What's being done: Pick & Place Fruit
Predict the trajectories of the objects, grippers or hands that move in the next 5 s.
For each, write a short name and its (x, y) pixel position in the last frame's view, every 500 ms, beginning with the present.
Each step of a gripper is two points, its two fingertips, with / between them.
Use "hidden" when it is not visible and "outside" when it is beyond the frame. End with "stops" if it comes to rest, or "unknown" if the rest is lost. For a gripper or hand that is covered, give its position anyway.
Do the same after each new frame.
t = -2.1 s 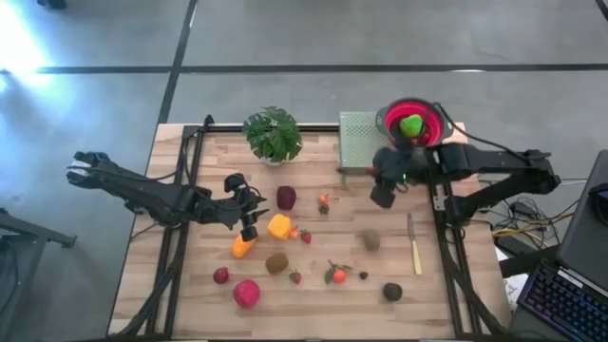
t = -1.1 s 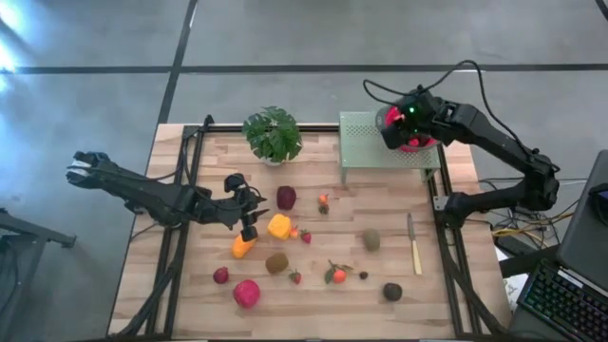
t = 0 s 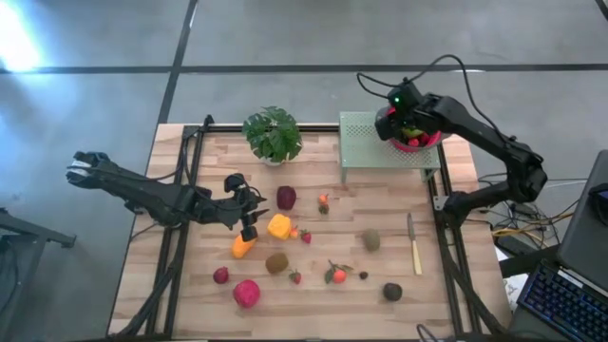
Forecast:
robot's right gripper: (394, 118)/(400, 114) (395, 121)/(402, 117) (394, 122)/(403, 117) (393, 121)/(404, 114) (387, 123)/(396, 116) (375, 145)/(382, 138) (366, 174)/(372, 166) (366, 205)/(370, 196) (364, 238)/(367, 229) (364, 257)/(367, 246) (359, 273)/(361, 262)

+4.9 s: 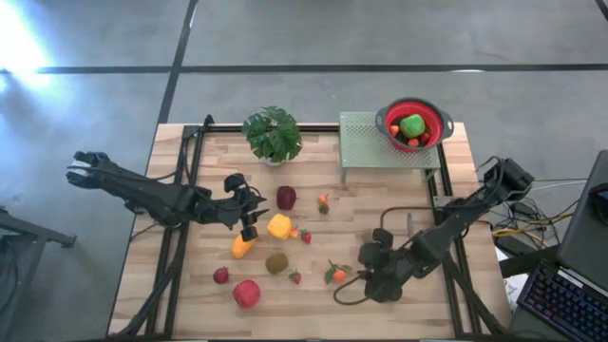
robot's right gripper: (358, 271)/(360, 260) (365, 284)/(367, 270) (364, 284)/(365, 272) (362, 281)/(363, 270) (362, 279)/(363, 271) (362, 279)/(363, 271) (360, 267)/(360, 260) (373, 212)/(376, 205) (400, 152)/(406, 147) (400, 132)/(405, 128) (396, 132)/(401, 129)

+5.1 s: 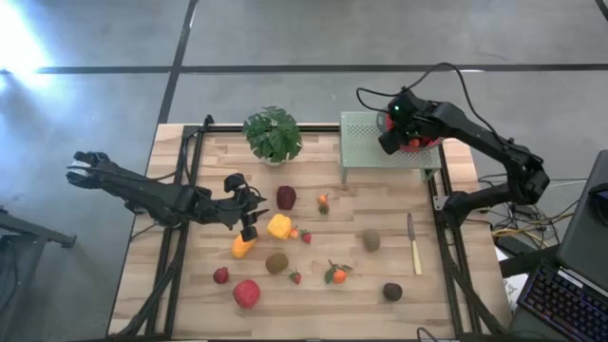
robot's right gripper: (396, 133)/(401, 129) (394, 126)/(403, 120) (385, 130)/(392, 124) (361, 171)/(365, 164) (352, 231)/(353, 221) (352, 260)/(352, 243) (337, 281)/(337, 263) (338, 288)/(339, 268) (338, 285)/(339, 269) stops

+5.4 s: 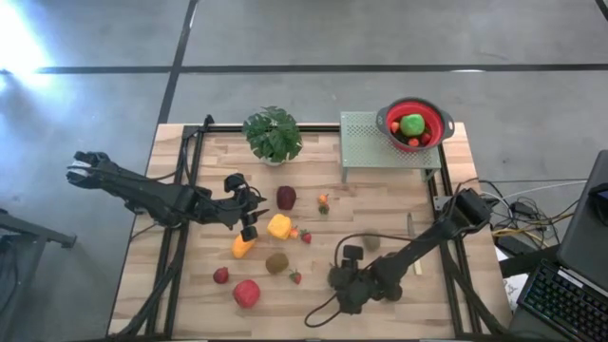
tangerine with leaves: (338, 275) hidden hidden hidden hidden hidden hidden (425, 132) (425, 136) hidden (425, 137)
robot's right gripper: (336, 282)/(337, 272) (345, 254)/(347, 244) (357, 184)/(363, 175) (392, 124)/(401, 119) (409, 111)/(420, 108) (418, 115)/(429, 113) (417, 115)/(429, 113) (415, 115)/(431, 111) (410, 108)/(426, 102) (375, 138)/(386, 128) (364, 189)/(373, 176)

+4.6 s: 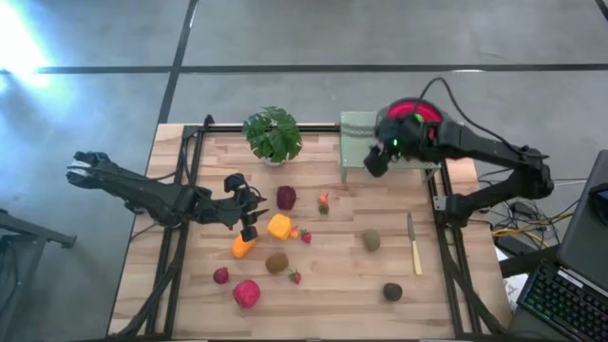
robot's right gripper: (370, 148)/(380, 137) (364, 196)/(373, 183) (368, 217)/(377, 204) (369, 228)/(377, 217) (367, 239)/(380, 225) (367, 243)/(381, 232) (365, 246)/(378, 234) (366, 246)/(377, 235) (366, 245)/(376, 236) (367, 245)/(376, 236) (364, 242)/(372, 232)

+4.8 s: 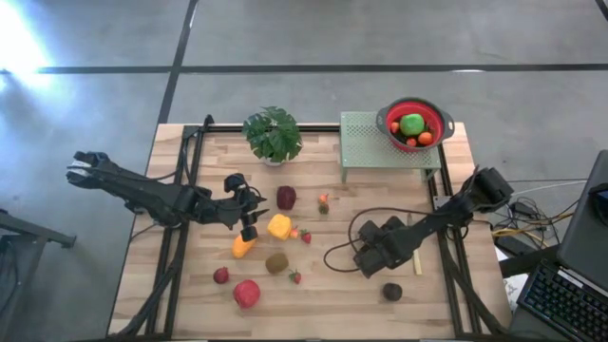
robot's right gripper: (367, 245)/(376, 235) (368, 217)/(378, 207) (381, 157)/(393, 149) (397, 128)/(411, 123) (396, 128)/(410, 123) (396, 128)/(410, 123) (395, 128)/(413, 120) (399, 121)/(417, 114) (387, 140)/(400, 131) (375, 181)/(386, 169) (378, 230)/(387, 216)

